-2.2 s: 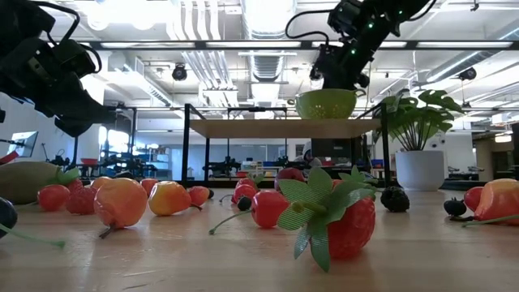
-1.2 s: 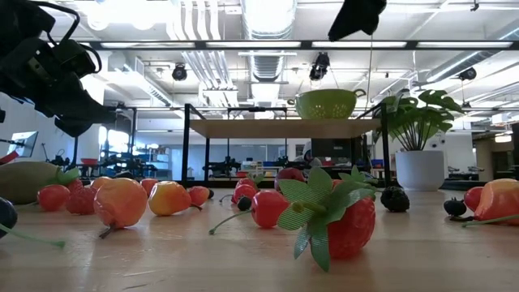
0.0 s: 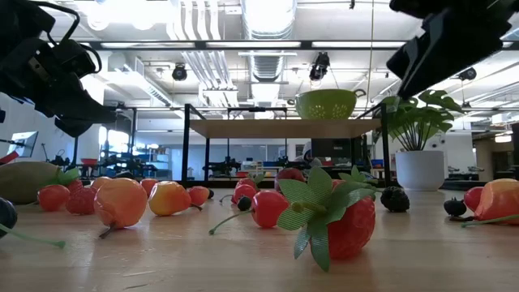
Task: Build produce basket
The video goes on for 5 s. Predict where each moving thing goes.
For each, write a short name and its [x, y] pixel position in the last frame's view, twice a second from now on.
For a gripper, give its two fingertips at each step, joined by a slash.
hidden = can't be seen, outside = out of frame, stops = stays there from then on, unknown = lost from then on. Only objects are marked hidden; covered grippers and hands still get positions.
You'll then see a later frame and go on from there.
blackberry: [395, 199] [395, 199] [395, 199] [395, 199] [392, 199] [399, 193] [347, 91] hidden hidden hidden hidden
robot's right gripper: [407, 94]/[402, 97] [412, 103]/[391, 115] [412, 171]/[391, 171] [407, 208]/[384, 201] [397, 212]/[383, 207] [402, 200]/[393, 198] [342, 81]/[340, 84] [314, 46]/[316, 48] [310, 97]/[313, 98] [310, 111]/[314, 111] [310, 107]/[316, 108]

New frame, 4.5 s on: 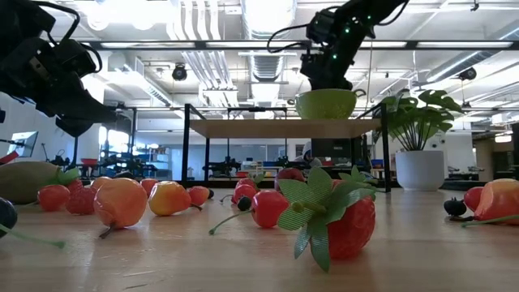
robot's right gripper: [310, 111]/[314, 111] [310, 107]/[316, 108] [320, 68]/[324, 71] [332, 30]/[332, 32] [364, 19]/[364, 20] [388, 74]/[385, 82] [405, 127]/[383, 124] [391, 169]/[358, 151] [374, 189]/[358, 177] [371, 186]/[364, 181] [367, 186]/[350, 173]

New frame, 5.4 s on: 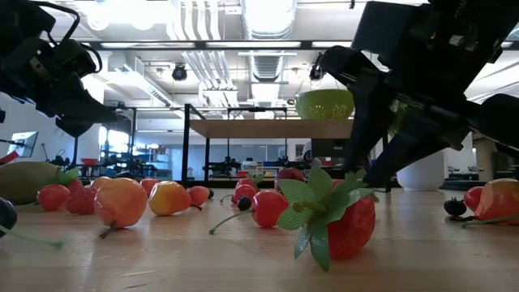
red strawberry with green leaves: [345, 191] [343, 191] [333, 190] [330, 189] [329, 189] [329, 189] [328, 181] [325, 171] [323, 161] [310, 95] [316, 63]
robot's right gripper: [362, 184]/[348, 173] [355, 176]/[355, 176] [329, 126]/[328, 126] [328, 154]/[321, 148] [348, 159]/[326, 150] [341, 166]/[323, 160] [346, 183]/[322, 175] [329, 198]/[319, 195] [317, 171]/[316, 171] [308, 89]/[308, 89] [329, 60]/[329, 60]

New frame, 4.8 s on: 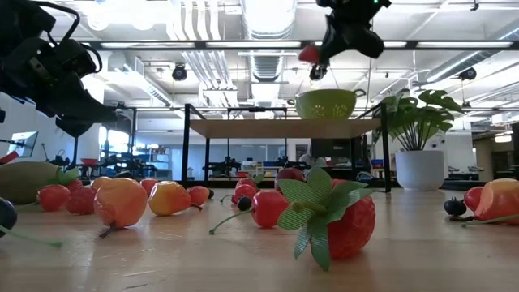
red strawberry with green leaves: [311, 54] [324, 76] hidden hidden hidden hidden hidden hidden hidden hidden hidden
robot's right gripper: [319, 60]/[319, 60] [332, 82]/[332, 82] [331, 102]/[331, 102] [332, 101]/[333, 100] [331, 91]/[332, 86] [340, 66]/[340, 65] [360, 25]/[360, 25] outside [491, 71]/[466, 78] outside/[501, 155] outside/[505, 197]

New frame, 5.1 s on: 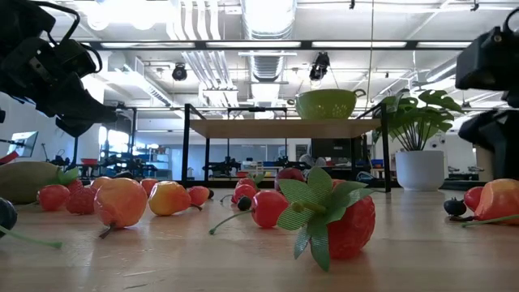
red cherry: [478, 200] [478, 200] [477, 200] [477, 200] [484, 199] [477, 179] [434, 131] [358, 64] [325, 56] [321, 87] hidden
dark blueberry: [455, 207] [454, 207] [453, 207] [453, 207] [448, 207] [444, 207] stops
robot's right gripper: outside/[508, 206] outside/[507, 217] outside/[504, 209] outside/[503, 219] [511, 240]/[509, 239] [512, 200]/[511, 200] [446, 141]/[446, 141] [366, 73]/[366, 73] [329, 62]/[329, 62] [325, 90]/[325, 90] [327, 110]/[327, 110]

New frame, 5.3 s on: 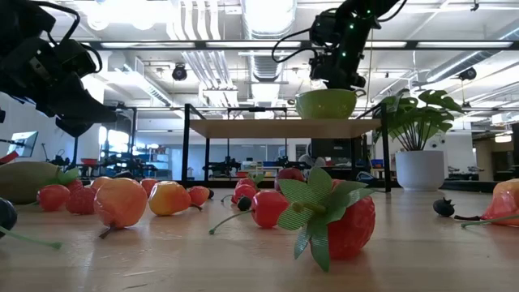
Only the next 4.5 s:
robot's right gripper: [330, 113]/[330, 113] [329, 109]/[330, 109] [333, 81]/[337, 83] [336, 48]/[336, 49] [390, 21]/[390, 22] [439, 57]/[429, 65] [455, 145]/[440, 151] [459, 181]/[440, 186] [447, 181]/[430, 184] [457, 215]/[437, 213]

